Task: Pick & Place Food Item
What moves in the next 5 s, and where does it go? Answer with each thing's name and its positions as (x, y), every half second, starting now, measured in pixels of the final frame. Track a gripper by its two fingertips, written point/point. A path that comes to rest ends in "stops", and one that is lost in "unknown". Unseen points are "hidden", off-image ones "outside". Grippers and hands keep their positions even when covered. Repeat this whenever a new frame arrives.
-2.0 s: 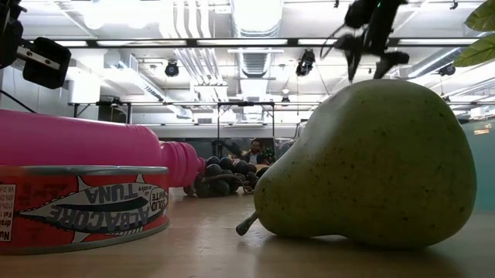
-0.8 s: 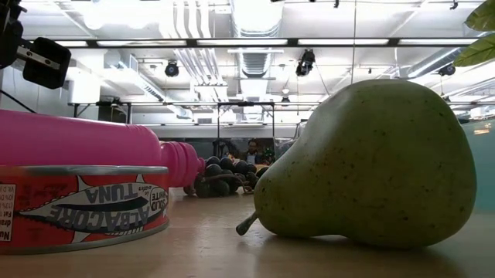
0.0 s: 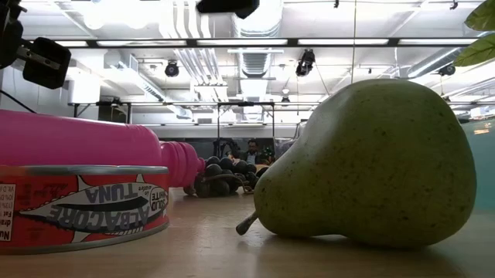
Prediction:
robot's right gripper: outside/(197, 16) (173, 82)/(158, 88) (172, 128)/(159, 125) (180, 164)/(166, 154) (177, 175)/(164, 164) (175, 175)/(163, 162) (174, 174)/(163, 161) stops

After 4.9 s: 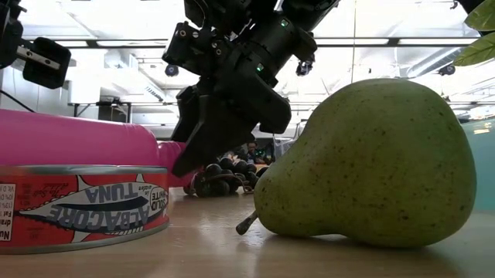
pink water bottle: (83, 154) (82, 153) (89, 153) (110, 121) (171, 94) (225, 91) (237, 94) (246, 79) (254, 64) (250, 53) (228, 50)
bunch of dark grapes: (222, 177) (222, 177) (222, 177) (222, 177) (222, 177) (222, 177) (223, 177) (229, 175) (235, 173) (236, 172) (231, 174)
robot's right gripper: (173, 172)/(163, 161) (172, 171)/(164, 163) (182, 166)/(175, 157) (205, 116)/(198, 113) (250, 57)/(244, 65) (290, 58)/(287, 67) (300, 51)/(299, 64) (308, 19)/(310, 39) (338, 1)/(338, 28) (318, 18)/(318, 34) outside/(294, 17)

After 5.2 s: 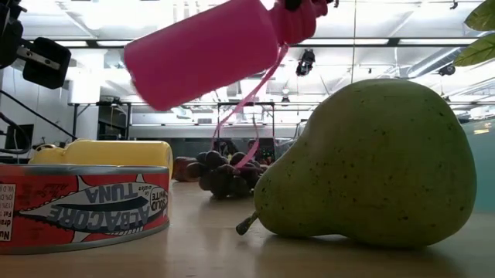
pink water bottle: (217, 48) (164, 34) hidden hidden (215, 2) (227, 6) (269, 51) (300, 84) (296, 83) (278, 78) (271, 77)
robot's right gripper: (291, 12)/(293, 34) outside/(280, 18) outside outside outside outside outside/(336, 3) (376, 36)/(363, 47) (361, 36)/(349, 44) (341, 42)/(323, 39) (319, 39)/(293, 24)

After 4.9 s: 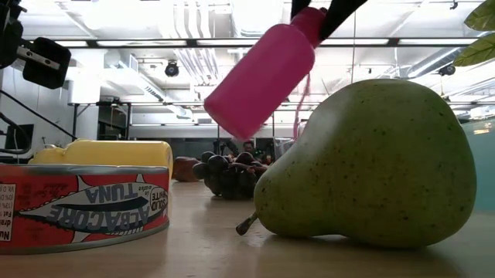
pink water bottle: (266, 74) (284, 85) (303, 106) (315, 117) (315, 113) (312, 105) (314, 113) (320, 127) (323, 135) stops
robot's right gripper: (319, 39)/(295, 26) (321, 42)/(291, 28) (328, 55)/(296, 44) (329, 59)/(298, 49) (335, 59)/(302, 51) (324, 48)/(295, 39) (328, 63)/(297, 55) (333, 69)/(301, 62) (339, 80)/(307, 74) (339, 80)/(307, 75) (347, 84)/(303, 77)

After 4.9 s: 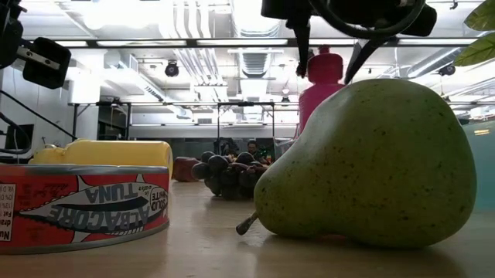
robot's right gripper: (345, 84)/(305, 78) (346, 83)/(301, 75) (346, 60)/(300, 46) outside outside outside outside/(322, 9) (316, 24)/(330, 43) (314, 40)/(328, 59) (314, 47)/(327, 67) (318, 63)/(331, 80)

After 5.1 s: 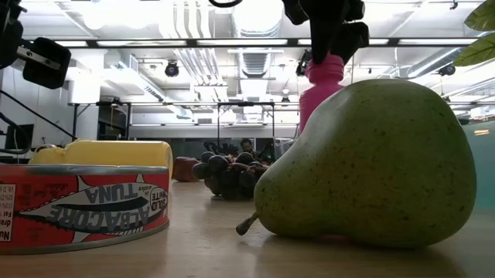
pink water bottle: (326, 136) (326, 136) (326, 136) (327, 136) (329, 133) (331, 111) (332, 57) (329, 39) (342, 51) (354, 76) (357, 92)
robot's right gripper: (315, 66)/(329, 80) (317, 68)/(331, 83) (318, 73)/(330, 86) (322, 74)/(331, 85) (322, 74)/(332, 85) (322, 53)/(332, 65) (323, 2)/(334, 16) outside/(346, 3) (343, 20)/(358, 26) (349, 50)/(364, 53) (349, 69)/(364, 71)

